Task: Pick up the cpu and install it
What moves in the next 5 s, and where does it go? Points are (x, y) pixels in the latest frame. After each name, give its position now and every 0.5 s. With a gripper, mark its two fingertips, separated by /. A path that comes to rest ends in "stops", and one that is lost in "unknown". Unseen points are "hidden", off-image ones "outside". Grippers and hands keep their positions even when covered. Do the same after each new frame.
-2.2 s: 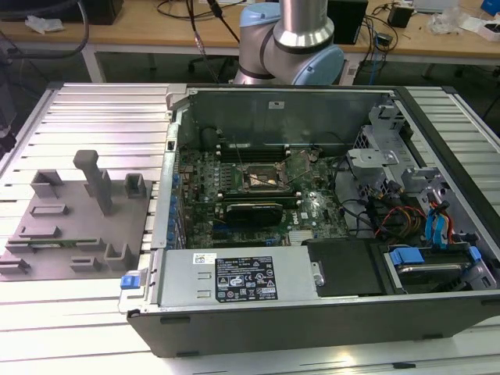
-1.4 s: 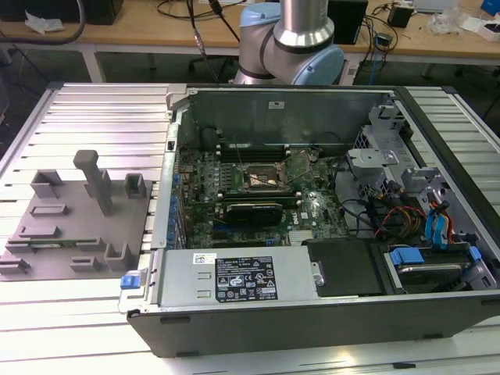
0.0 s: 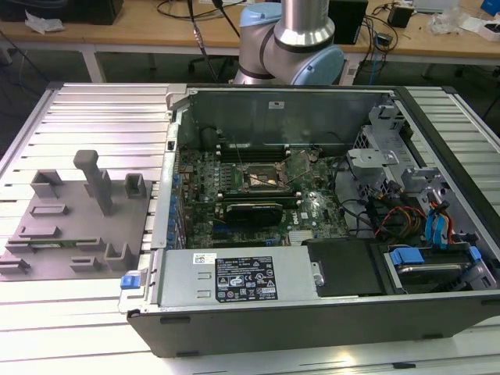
square silver CPU: hidden hidden hidden hidden hidden hidden (13, 108) (22, 108) (34, 108) (47, 108) (62, 108)
gripper: outside outside outside (7, 111)/outside (19, 111)/outside (31, 112)/outside (43, 112)/(6, 112) (54, 112)/(18, 112) (64, 112)/(27, 112) (73, 112)/(37, 112) (88, 112)/(51, 112)

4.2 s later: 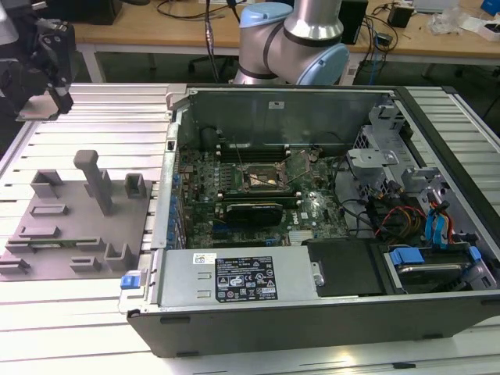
square silver CPU: (38, 108) (53, 108) (66, 108) (75, 108) (85, 108) (95, 108) (106, 108) (116, 108) (127, 108) (138, 108) (151, 108)
gripper: (67, 112)/(31, 112) (79, 112)/(42, 112) (91, 112)/(55, 112) (102, 112)/(66, 112) (112, 112)/(76, 112) (120, 112)/(84, 112) (129, 112)/(93, 112) (142, 112)/(106, 112) (151, 112)/(116, 112) (160, 112)/(125, 112) (174, 112)/(139, 112)

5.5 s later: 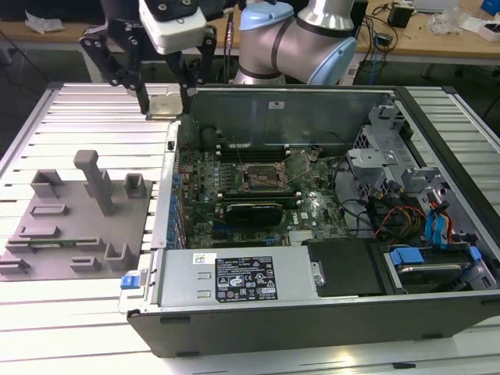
square silver CPU: (165, 108) (180, 107) (196, 107) (215, 107) (229, 108) (240, 108) (253, 108) (269, 108) (273, 111) (275, 114) (276, 118)
gripper: (187, 112)/(152, 112) (200, 112)/(165, 112) (215, 112)/(180, 112) (235, 112)/(200, 112) (248, 112)/(214, 112) (259, 112)/(226, 112) (274, 112)/(241, 112) (287, 112)/(253, 112) (287, 112)/(254, 113) (290, 117)/(257, 117) (292, 123)/(259, 123)

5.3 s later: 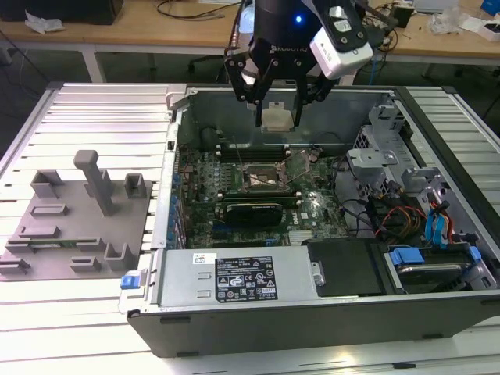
square silver CPU: (277, 120) (277, 125) (277, 130) (277, 134) (277, 139) (278, 141) (278, 141) (278, 142) (277, 143) stops
gripper: (292, 126)/(260, 126) (292, 131)/(260, 131) (291, 136)/(261, 137) (292, 142)/(262, 142) (291, 143)/(261, 144) (289, 143)/(261, 144) (290, 144)/(262, 145) (290, 145)/(263, 146) (289, 146)/(262, 147) stops

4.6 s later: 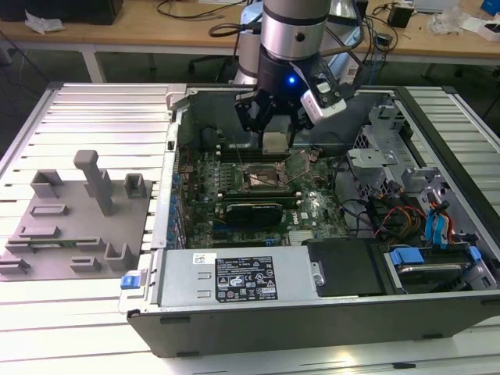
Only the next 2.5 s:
gripper: (286, 145)/(261, 146) (285, 146)/(260, 147) (284, 148)/(259, 149) (281, 149)/(256, 150) stops

